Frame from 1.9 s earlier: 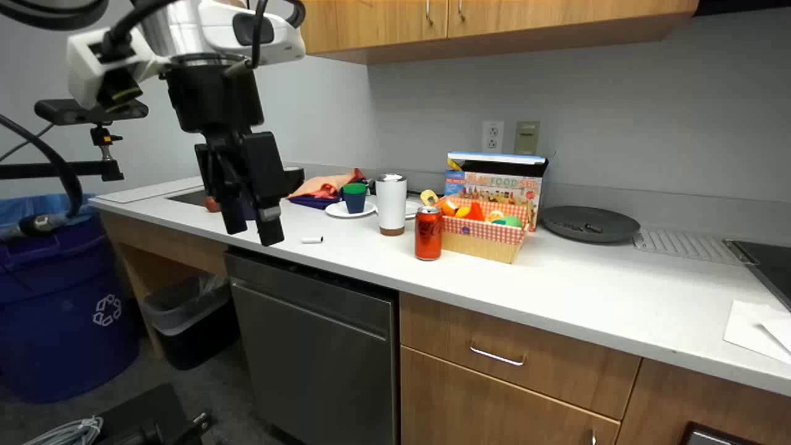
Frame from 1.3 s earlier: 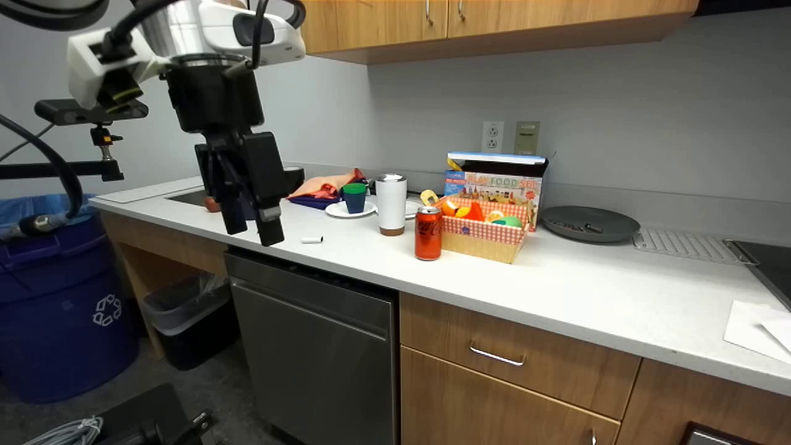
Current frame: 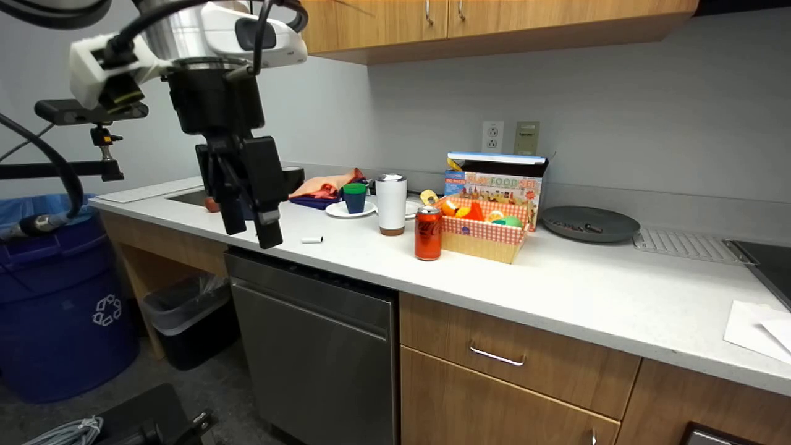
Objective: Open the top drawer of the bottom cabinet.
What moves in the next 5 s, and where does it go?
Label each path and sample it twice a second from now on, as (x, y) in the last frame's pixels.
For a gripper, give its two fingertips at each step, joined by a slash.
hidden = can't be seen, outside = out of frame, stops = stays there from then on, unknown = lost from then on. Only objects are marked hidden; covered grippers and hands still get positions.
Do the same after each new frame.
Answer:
gripper: (273, 244)/(240, 232) (286, 243)/(255, 232) (391, 249)/(349, 235) (397, 256)/(357, 240) (442, 276)/(406, 254) (459, 275)/(429, 253) (460, 273)/(430, 251) (468, 290)/(439, 267) (479, 330)/(454, 304) (495, 360)/(474, 333) (499, 371)/(484, 343)

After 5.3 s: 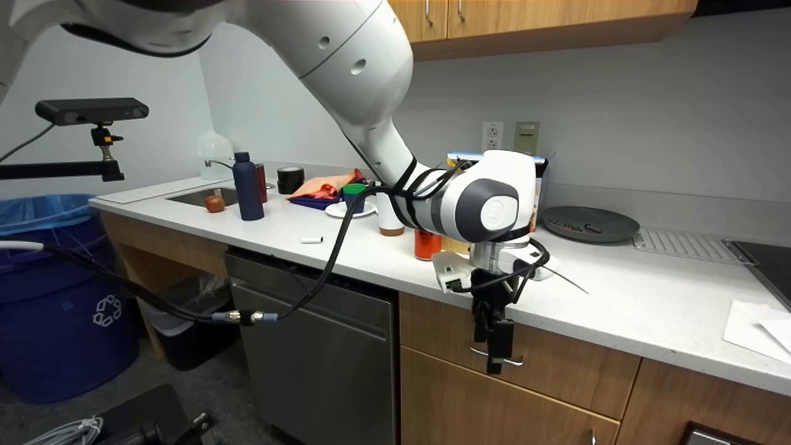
wooden drawer with metal handle: (512, 352) (512, 352) (512, 352) (512, 352) (512, 352) (512, 352) (512, 352) (512, 352) (512, 352) (510, 358) (506, 368)
gripper: (495, 372)/(481, 343) (486, 385)/(484, 350) (486, 397)/(492, 360) (487, 394)/(499, 355) (474, 392)/(487, 353) (464, 394)/(476, 356) (463, 393)/(477, 357) (463, 394)/(477, 358) (463, 395)/(477, 358) (462, 400)/(476, 362) (444, 436)/(461, 391)

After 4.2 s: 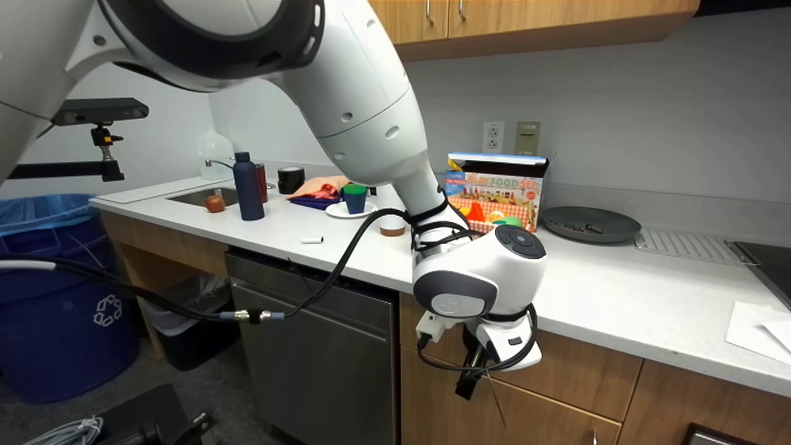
wooden drawer with metal handle: (512, 352) (508, 362) (505, 372) (501, 381) (495, 391) stops
gripper: (463, 395)/(477, 359) (455, 415)/(470, 374) (440, 441)/(459, 395) outside/(455, 400) outside/(446, 417) outside/(443, 421) outside/(438, 419) outside/(440, 421) outside/(454, 425) outside/(459, 426) outside/(483, 433)

